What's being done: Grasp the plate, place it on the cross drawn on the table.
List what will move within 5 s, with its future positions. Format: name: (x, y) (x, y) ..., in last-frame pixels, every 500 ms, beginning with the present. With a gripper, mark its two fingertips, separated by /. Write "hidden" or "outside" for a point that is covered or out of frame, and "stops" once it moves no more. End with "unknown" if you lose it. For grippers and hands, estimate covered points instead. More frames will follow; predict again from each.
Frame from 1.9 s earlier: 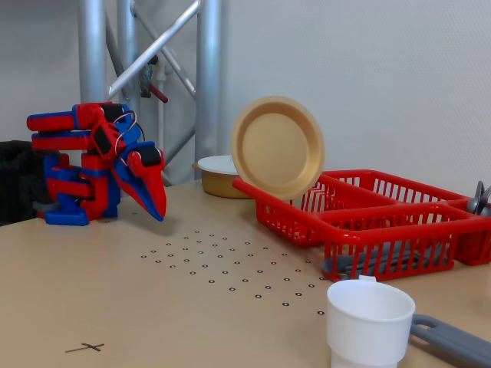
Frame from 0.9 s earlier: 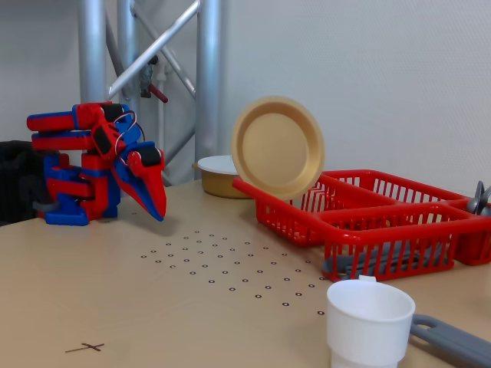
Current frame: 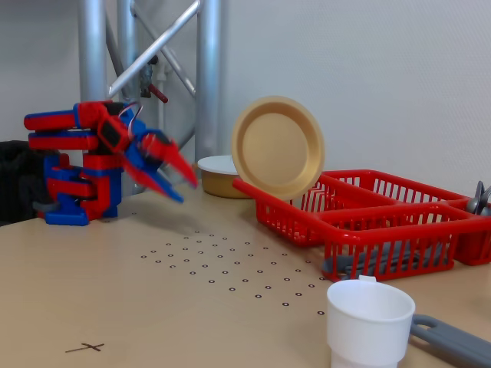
gold plastic plate: (278, 148) (278, 148) (278, 148) (278, 148) (280, 147) (285, 139) (291, 128) (297, 118) (283, 62) (212, 65) (161, 97)
gripper: (186, 202)/(195, 192) (225, 73)/(238, 60) (223, 76)/(228, 75) (250, 117)/(249, 114) (273, 143)/(271, 138) (282, 145)/(282, 144) (284, 141)/(284, 141) (291, 112)/(291, 111) (279, 52)/(279, 52) (205, 62)/(205, 62) (166, 77)/(166, 77)

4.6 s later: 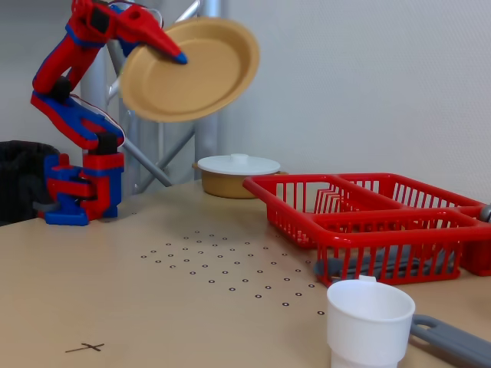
gold plastic plate: (189, 70) (151, 107) (119, 150) (99, 219) (99, 280) (100, 306) (97, 335) stops
gripper: (187, 71)/(187, 71) (155, 88)/(156, 88) (131, 138)/(132, 138) (112, 199)/(113, 200) (113, 263)/(114, 264) (114, 283)/(117, 285) (117, 288)/(127, 292) (173, 225)/(179, 226) (231, 165)/(231, 165) (209, 165)/(209, 165) (193, 190)/(194, 190)

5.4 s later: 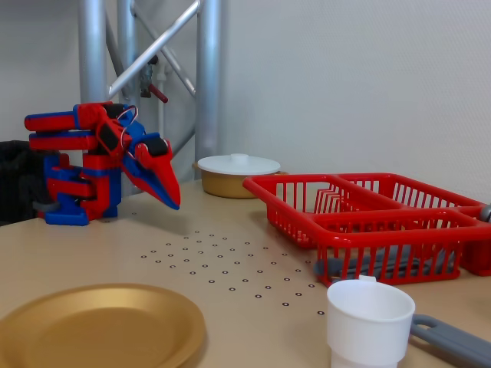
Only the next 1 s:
gripper: (181, 207)/(181, 207) (175, 215)/(175, 215) (174, 215)/(174, 215)

